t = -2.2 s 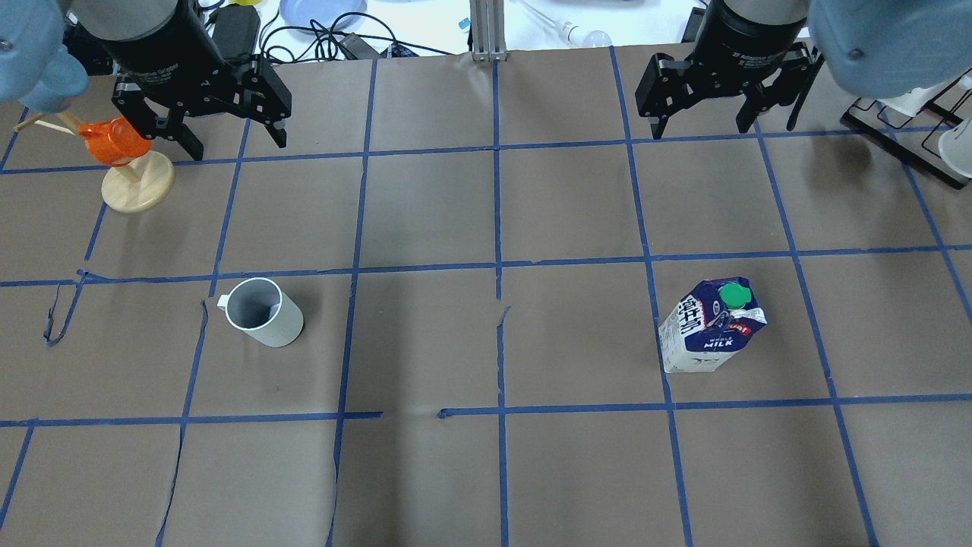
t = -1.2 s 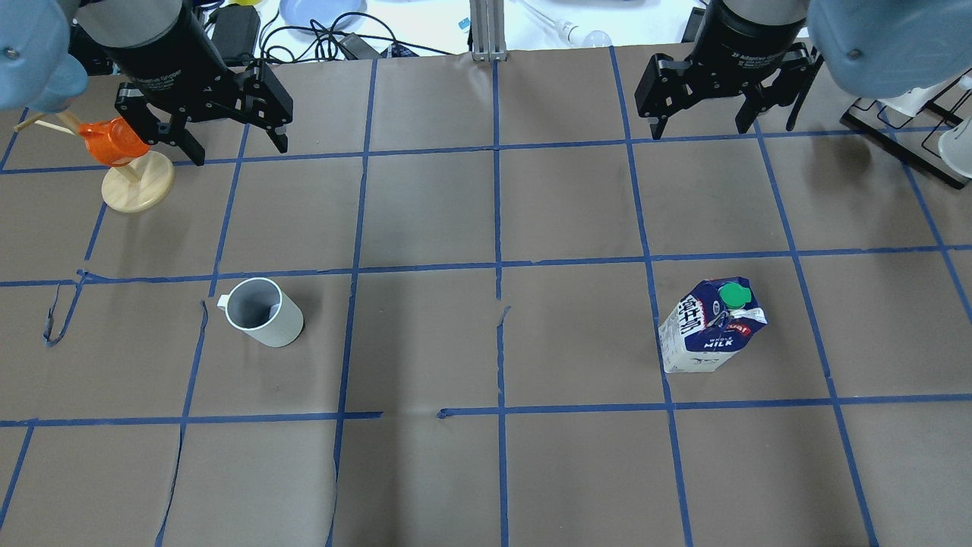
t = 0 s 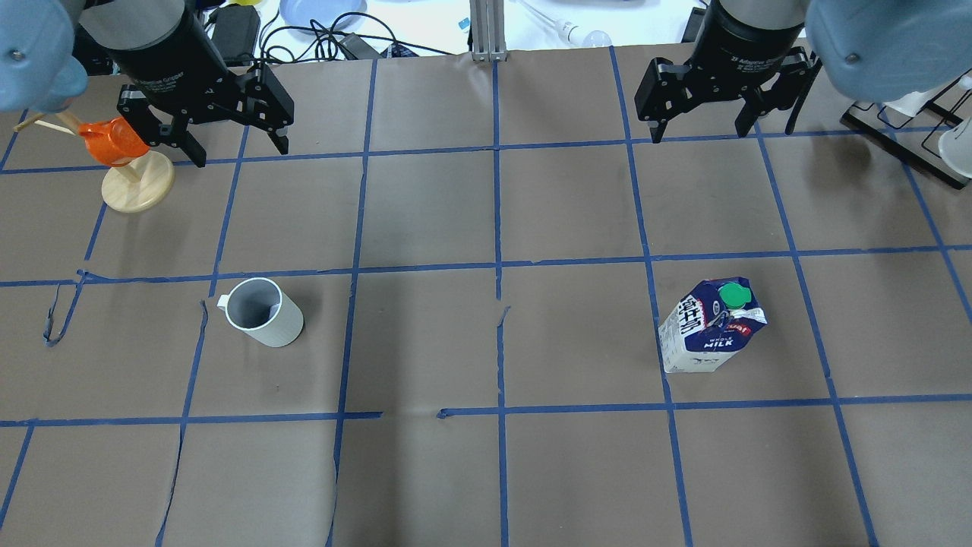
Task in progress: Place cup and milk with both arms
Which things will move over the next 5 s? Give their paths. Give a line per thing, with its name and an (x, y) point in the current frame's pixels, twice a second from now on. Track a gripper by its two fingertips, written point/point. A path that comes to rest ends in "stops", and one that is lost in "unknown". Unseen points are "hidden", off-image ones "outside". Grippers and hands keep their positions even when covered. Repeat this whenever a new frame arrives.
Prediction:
blue and white milk carton: (709, 327) (709, 327) (709, 327) (709, 327) (709, 327) (709, 327) (709, 327) (710, 313) (711, 291) (703, 263) (692, 241)
robot's left gripper: (207, 161)/(282, 149) (208, 162)/(283, 149) (207, 167)/(281, 153) (199, 183)/(269, 166) (174, 237)/(239, 214) (185, 303)/(245, 277) (208, 338)/(264, 312) (213, 348)/(268, 322) (211, 342)/(266, 316) (214, 338)/(266, 313) (240, 328)/(258, 317)
robot's right gripper: (658, 135)/(737, 130) (659, 135)/(738, 130) (663, 141)/(742, 136) (684, 192)/(760, 185) (695, 279)/(767, 275) (702, 309)/(771, 304) (706, 316)/(761, 312) (718, 314)/(748, 312) (720, 279)/(749, 277) (721, 229)/(751, 227) (696, 219)/(725, 218)

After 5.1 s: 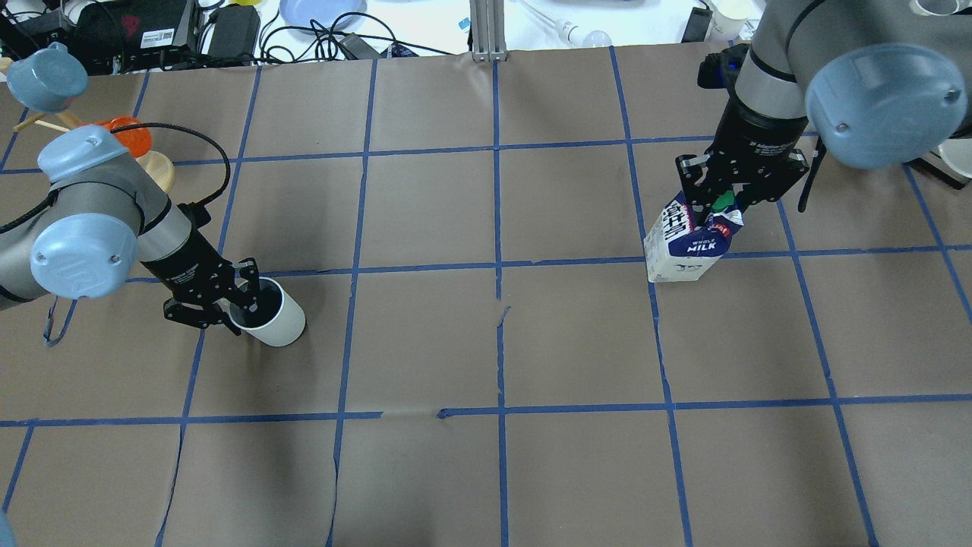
white mug: (267, 311) (313, 268) (358, 224) (404, 180) (457, 192) (488, 217) stops
blue and white milk carton: (691, 239) (656, 237) (621, 235) (587, 232) (586, 232) (586, 232) (576, 220) (567, 208) (562, 203) stops
robot's left gripper: (243, 324)/(256, 316) (249, 263)/(252, 261) (303, 206)/(306, 204) (384, 195)/(386, 193) (455, 214)/(457, 212) (475, 232)/(478, 230) (454, 225)/(478, 195) (355, 187)/(401, 148) (258, 152)/(317, 123) (214, 129)/(280, 104) (208, 138)/(277, 119)
robot's right gripper: (689, 219)/(717, 218) (608, 230)/(636, 230) (585, 224)/(612, 224) (584, 220)/(612, 220) (584, 219)/(612, 219) (584, 219)/(612, 219) (580, 202)/(607, 202) (565, 185)/(590, 185) (556, 189)/(581, 189) (551, 192)/(581, 191) (547, 170)/(611, 169)

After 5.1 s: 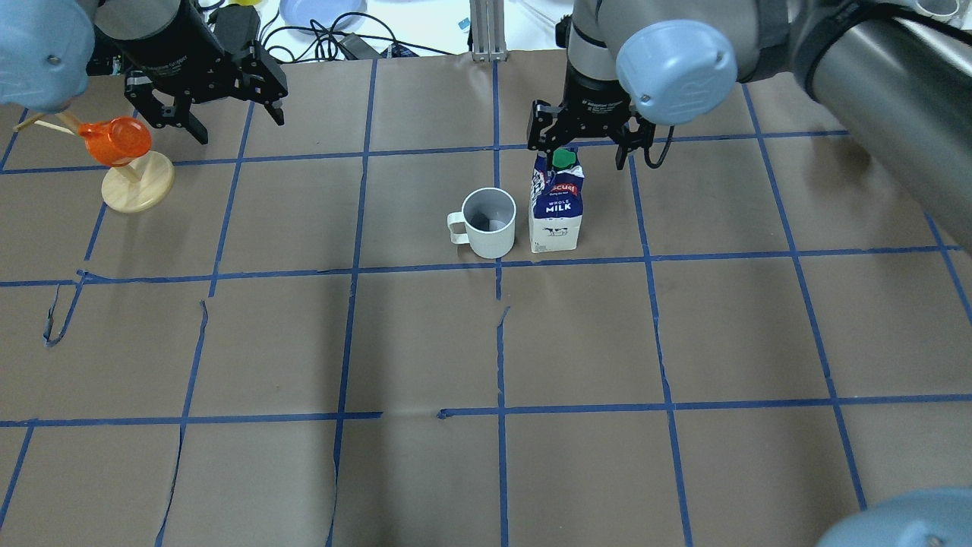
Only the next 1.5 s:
robot's left gripper: (209, 138)/(278, 120) (206, 154)/(279, 147) (203, 160)/(277, 154) (194, 161)/(269, 155)
robot's right gripper: (552, 165)/(616, 164) (645, 145)/(721, 143) (679, 160)/(762, 156) (669, 147)/(749, 143)

